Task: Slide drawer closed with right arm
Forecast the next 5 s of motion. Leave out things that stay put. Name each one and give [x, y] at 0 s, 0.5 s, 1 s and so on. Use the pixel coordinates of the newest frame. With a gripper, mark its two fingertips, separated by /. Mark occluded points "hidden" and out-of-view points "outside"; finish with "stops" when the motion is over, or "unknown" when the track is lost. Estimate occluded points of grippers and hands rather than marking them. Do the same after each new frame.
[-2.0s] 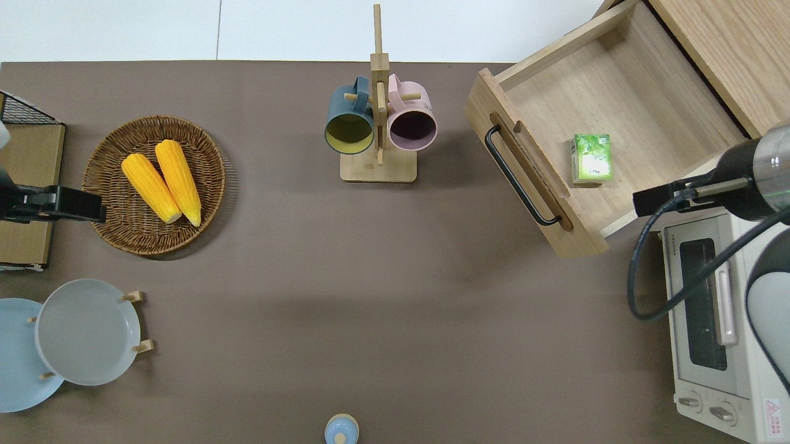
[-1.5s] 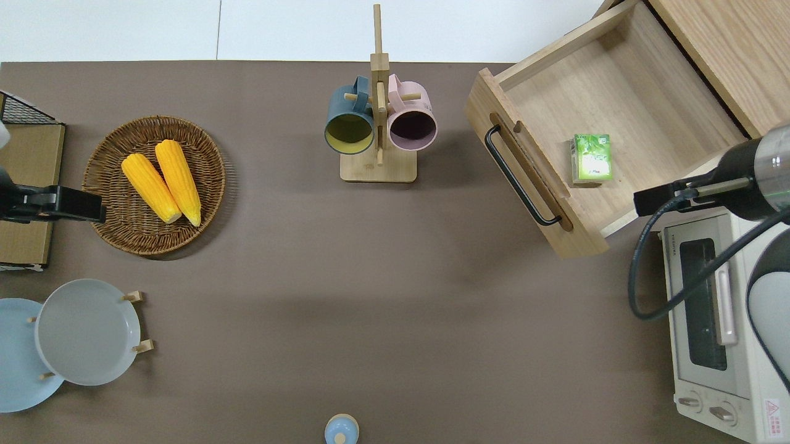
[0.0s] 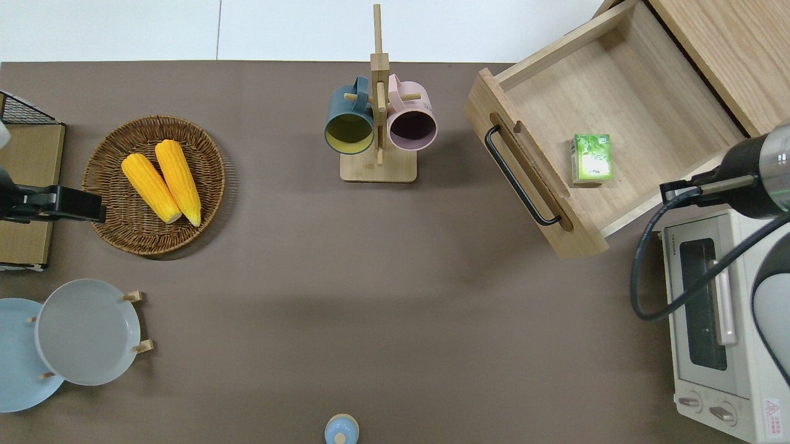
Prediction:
wooden drawer with black handle: [602, 128] [602, 128] [602, 128] [602, 128] [602, 128] [602, 128] [602, 128] [602, 128] [602, 128] [608, 125] [622, 116]
right gripper: [660, 187]/[664, 205] [654, 187]/[658, 204] [618, 189]/[620, 207] [578, 190]/[580, 208] [545, 188]/[550, 204] [513, 185]/[520, 201] [498, 181]/[505, 193] [500, 176]/[508, 188] [511, 171]/[518, 183] [524, 164]/[531, 177] [541, 155]/[549, 168]

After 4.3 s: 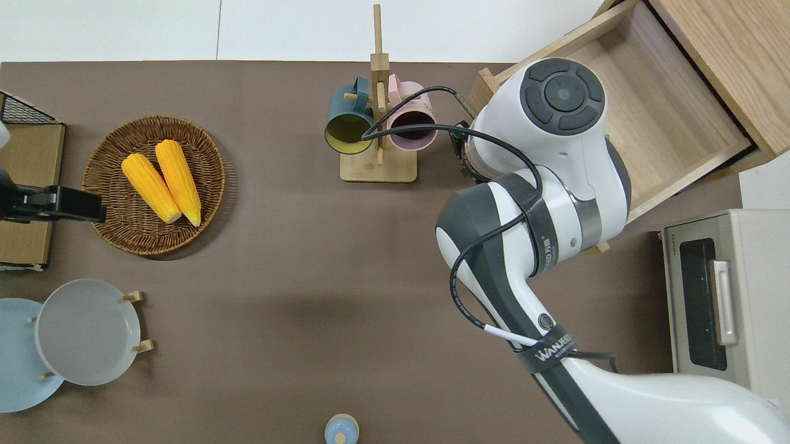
wooden drawer with black handle: [602, 128] [614, 121] [635, 108] [660, 94] [684, 80] [699, 71] [715, 62] [725, 56] [731, 52] stops
right gripper: [517, 168]/[525, 180] [532, 161]/[539, 173] [555, 148]/[562, 160] [580, 134]/[587, 146] [605, 120]/[612, 132] [622, 110]/[629, 122] [639, 100]/[646, 112] [650, 93]/[657, 106] [657, 89]/[665, 101] stops

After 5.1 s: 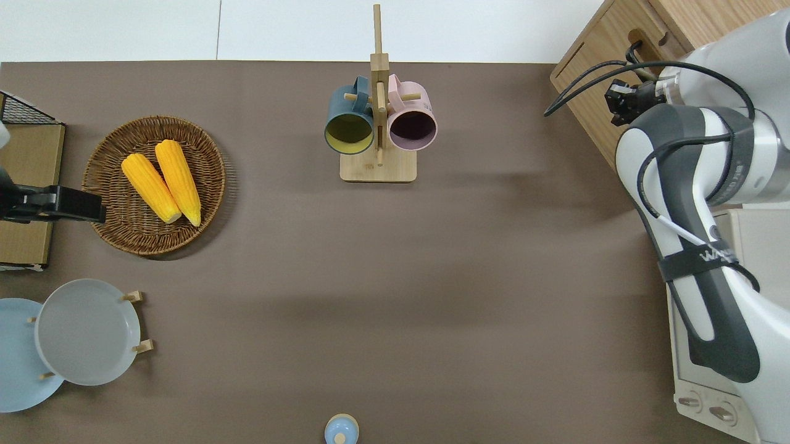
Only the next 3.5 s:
right gripper: [654, 90]/[662, 102] [634, 104]/[641, 117] [627, 120]/[634, 133] [627, 134]/[634, 149] [638, 144]/[644, 160] [649, 155]/[654, 172] [638, 158]/[642, 176] [625, 160]/[629, 180]

